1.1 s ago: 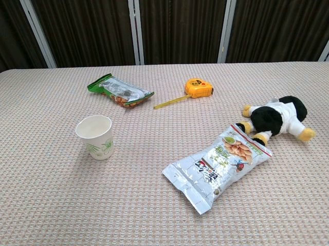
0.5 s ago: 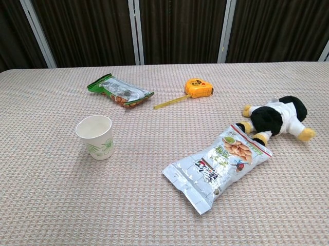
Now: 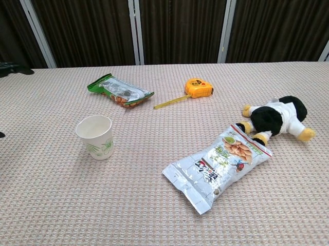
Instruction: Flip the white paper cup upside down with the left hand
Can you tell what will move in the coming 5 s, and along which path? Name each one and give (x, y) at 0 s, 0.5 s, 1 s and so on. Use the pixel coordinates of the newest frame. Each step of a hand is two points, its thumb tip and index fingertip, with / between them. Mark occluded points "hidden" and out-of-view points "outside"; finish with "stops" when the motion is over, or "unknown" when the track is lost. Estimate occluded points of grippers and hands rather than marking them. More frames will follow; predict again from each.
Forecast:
white paper cup: (96, 137) (96, 137) (96, 137) (89, 138) (106, 129) (92, 134) (89, 136) (86, 141) (93, 137) (103, 141) (95, 146)
left hand: (4, 136)/(33, 72) (67, 152)/(96, 97) (90, 156)/(110, 121) (85, 149)/(99, 125) (104, 139)/(112, 115) (74, 153)/(90, 111) (82, 155)/(101, 117) (97, 159)/(108, 134) (111, 150)/(118, 128) (120, 147)/(125, 125) (101, 149)/(108, 120)

